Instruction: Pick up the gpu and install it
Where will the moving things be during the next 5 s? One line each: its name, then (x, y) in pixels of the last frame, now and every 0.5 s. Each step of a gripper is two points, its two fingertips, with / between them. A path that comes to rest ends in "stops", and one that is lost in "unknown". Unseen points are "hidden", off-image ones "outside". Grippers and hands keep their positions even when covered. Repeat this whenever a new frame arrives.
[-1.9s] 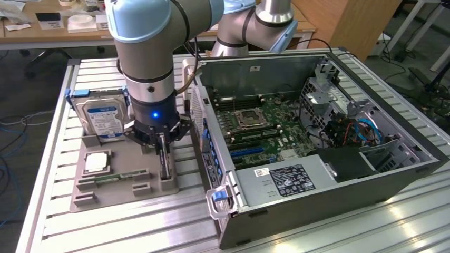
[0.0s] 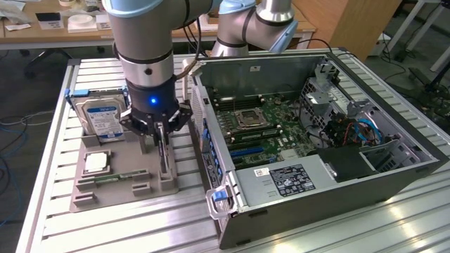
graphics card: (163, 147) (161, 137) (159, 125) (157, 112) (157, 106) (156, 100) (155, 93) (154, 91) (154, 89) (153, 85) (153, 83)
gripper: (166, 142)/(158, 143) (165, 137)/(157, 138) (163, 120)/(154, 121) (162, 111)/(152, 112) (161, 105)/(151, 106) (160, 98)/(150, 99) (160, 93)/(149, 94) (159, 89)/(149, 90) (159, 89)/(149, 90) (159, 85)/(148, 86) (158, 83)/(148, 84)

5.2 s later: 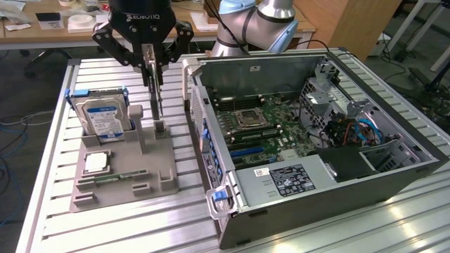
graphics card: (153, 82) (153, 81) (153, 81) (154, 80) (158, 79) (163, 79) (171, 78) (179, 78) (187, 77) (197, 77) (206, 77)
gripper: (158, 83)/(148, 84) (158, 82)/(148, 83) (158, 82)/(148, 82) (160, 81)/(149, 82) (163, 80)/(152, 81) (167, 79)/(157, 80) (173, 79)/(163, 79) (181, 78)/(170, 79) (190, 77)/(180, 78) (199, 76)/(189, 77) (208, 75)/(199, 76)

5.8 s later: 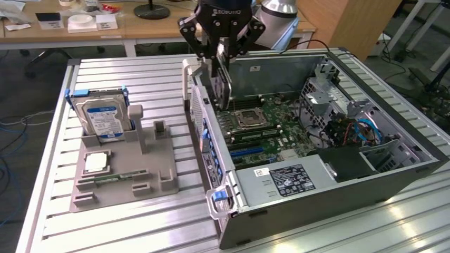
graphics card: (221, 77) (234, 76) (247, 75) (258, 74) (267, 73) (276, 72) (286, 71) (294, 70) (301, 69) (306, 69) (311, 68)
gripper: (223, 74)/(214, 75) (233, 73)/(224, 74) (244, 72)/(236, 73) (256, 71)/(247, 71) (266, 70)/(258, 70) (277, 69)/(269, 70) (286, 68)/(278, 69) (295, 67)/(288, 68) (305, 66)/(297, 67) (312, 66)/(305, 66) (319, 65)/(312, 66)

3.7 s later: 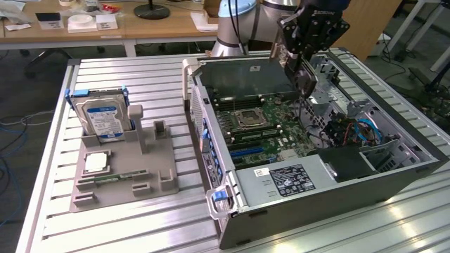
graphics card: (297, 70) (303, 69) (308, 69) (313, 68) (319, 68) (323, 67) stops
gripper: (299, 67)/(292, 67) (308, 66)/(301, 67) (315, 65)/(308, 66) (321, 65)/(314, 66) (321, 65)/(314, 66) (328, 64)/(322, 65) stops

